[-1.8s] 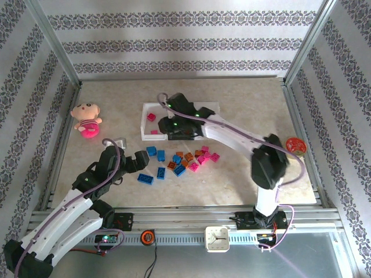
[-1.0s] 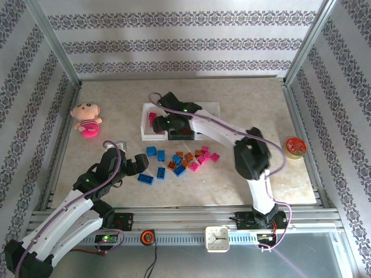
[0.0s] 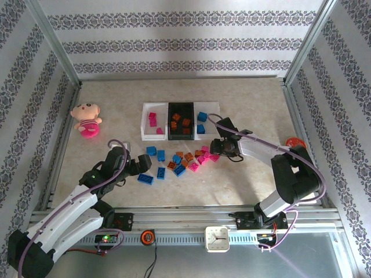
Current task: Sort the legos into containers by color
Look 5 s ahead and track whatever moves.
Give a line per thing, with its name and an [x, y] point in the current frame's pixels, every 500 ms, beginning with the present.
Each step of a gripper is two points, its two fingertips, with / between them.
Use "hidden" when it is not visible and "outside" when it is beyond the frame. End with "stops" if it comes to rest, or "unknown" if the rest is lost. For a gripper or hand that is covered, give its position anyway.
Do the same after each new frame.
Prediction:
pink lego brick: [214, 157] [215, 169] [215, 170] [214, 170] hidden hidden [155, 128] [157, 129] [157, 129] hidden hidden
robot's left gripper: [129, 164]/[148, 160] [129, 164]/[148, 160] [129, 165]/[148, 161] [128, 165]/[147, 160] [120, 164]/[140, 158] [125, 166]/[144, 161] [134, 173]/[152, 171] [135, 176]/[155, 180] [141, 176]/[153, 178] [169, 140]/[182, 142] [203, 114]/[215, 117]
robot's right gripper: [214, 150]/[224, 152] [215, 162]/[224, 163] [210, 168]/[223, 166] [209, 167]/[214, 166] [159, 123]/[163, 122] [147, 117]/[157, 116] [162, 124]/[174, 123] [180, 132]/[192, 132] [185, 128]/[197, 128] [207, 133]/[219, 135] [217, 147]/[229, 149]

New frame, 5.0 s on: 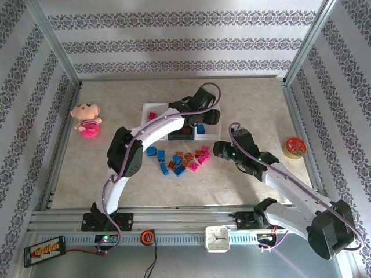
pink lego brick: [207, 155] [207, 155] hidden hidden hidden hidden hidden hidden [152, 126] stops
robot's left gripper: [203, 114]/[215, 117] [203, 105]/[222, 108] [168, 128]/[188, 130] [146, 149]/[164, 149] [144, 151]/[163, 151] [143, 152]/[162, 151] [134, 159]/[154, 158] [131, 165]/[150, 164] [142, 167]/[160, 167] [155, 155]/[167, 155] [157, 155]/[163, 155]
robot's right gripper: [217, 147]/[229, 149] [214, 151]/[226, 153] [201, 153]/[213, 155] [203, 152]/[212, 154] [206, 153]/[213, 155] [209, 154]/[213, 155] [177, 127]/[180, 127] [149, 118]/[157, 118] [165, 122]/[175, 122] [187, 132]/[198, 132] [194, 131]/[205, 132]

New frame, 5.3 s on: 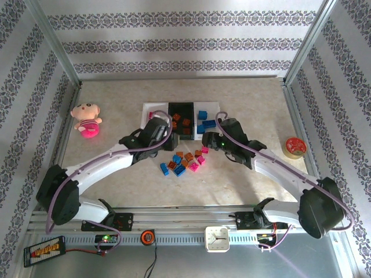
pink lego brick: [205, 149] [205, 149] [205, 149] [205, 149] hidden hidden hidden hidden [149, 131] hidden hidden
robot's left gripper: [169, 139]/[175, 139] [205, 113]/[211, 113] [208, 112]/[221, 113] [186, 119]/[205, 121] [152, 151]/[169, 151] [144, 155]/[162, 154] [137, 160]/[155, 158] [131, 164]/[150, 162] [130, 166]/[149, 164] [137, 161]/[157, 160] [144, 151]/[160, 151]
robot's right gripper: [205, 138]/[216, 139] [215, 150]/[226, 152] [216, 152]/[228, 154] [211, 152]/[223, 154] [201, 146]/[212, 148] [203, 148]/[210, 150] [202, 141]/[208, 141] [156, 121]/[160, 120] [151, 118]/[163, 118] [177, 136]/[189, 135] [189, 140]/[202, 139]

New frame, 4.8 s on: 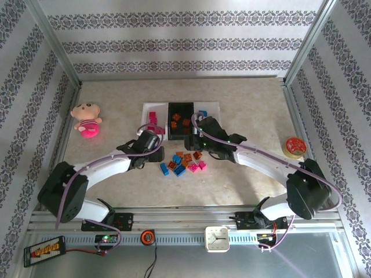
orange lego brick: [198, 155] [198, 155] [198, 155] [198, 155] [198, 155] [198, 155] hidden hidden hidden [179, 127] [179, 127]
robot's left gripper: [143, 153]/[160, 153] [147, 150]/[157, 150] [164, 142]/[172, 143] [205, 114]/[212, 115] [205, 111]/[217, 112] [193, 106]/[212, 108] [150, 139]/[169, 141] [135, 156]/[154, 155] [132, 163]/[151, 161] [132, 167]/[151, 165] [146, 164]/[162, 165]
robot's right gripper: [187, 142]/[200, 141] [192, 140]/[205, 140] [210, 142]/[222, 144] [217, 148]/[229, 151] [217, 151]/[230, 154] [207, 157]/[218, 158] [193, 155]/[203, 155] [195, 153]/[198, 153] [180, 124]/[183, 124] [173, 118]/[182, 117] [182, 123]/[194, 123]

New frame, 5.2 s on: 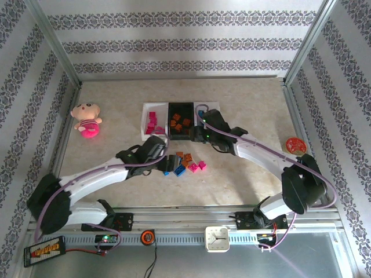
blue lego brick: [177, 159] hidden hidden hidden hidden [213, 127] [213, 127] [213, 127] hidden hidden hidden
robot's left gripper: [159, 159]/[175, 162] [172, 155]/[183, 160] [173, 156]/[182, 160] [176, 151]/[181, 153] [200, 117]/[206, 118] [205, 112]/[214, 114] [187, 111]/[207, 113] [155, 138]/[174, 140] [140, 151]/[159, 151] [130, 161]/[150, 159] [128, 167]/[147, 166]
robot's right gripper: [193, 133]/[205, 133] [206, 137]/[218, 139] [207, 137]/[219, 138] [213, 134]/[225, 137] [221, 137]/[234, 140] [223, 140]/[235, 143] [206, 155]/[218, 156] [198, 164]/[207, 162] [201, 162]/[205, 162] [173, 130]/[176, 130] [151, 118]/[156, 118]

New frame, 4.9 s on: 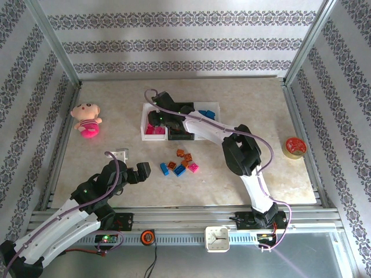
blue lego brick: [164, 169] [164, 169] hidden hidden hidden hidden [211, 122] stops
robot's left gripper: [128, 166]/[147, 165] [132, 169]/[150, 168] [153, 172]/[168, 173] [162, 167]/[171, 168] [162, 168]/[166, 168] [169, 150]/[173, 151] [205, 116]/[208, 117] [204, 108]/[217, 110] [169, 122]/[188, 125] [138, 148]/[158, 148] [132, 155]/[153, 154]
robot's right gripper: [152, 119]/[155, 118] [151, 120]/[162, 119] [177, 126]/[189, 127] [187, 131]/[199, 131] [193, 131]/[205, 132] [208, 134]/[220, 136] [214, 144]/[226, 147] [208, 153]/[220, 155] [190, 167]/[201, 164] [190, 170]/[198, 166] [190, 163]/[195, 161]

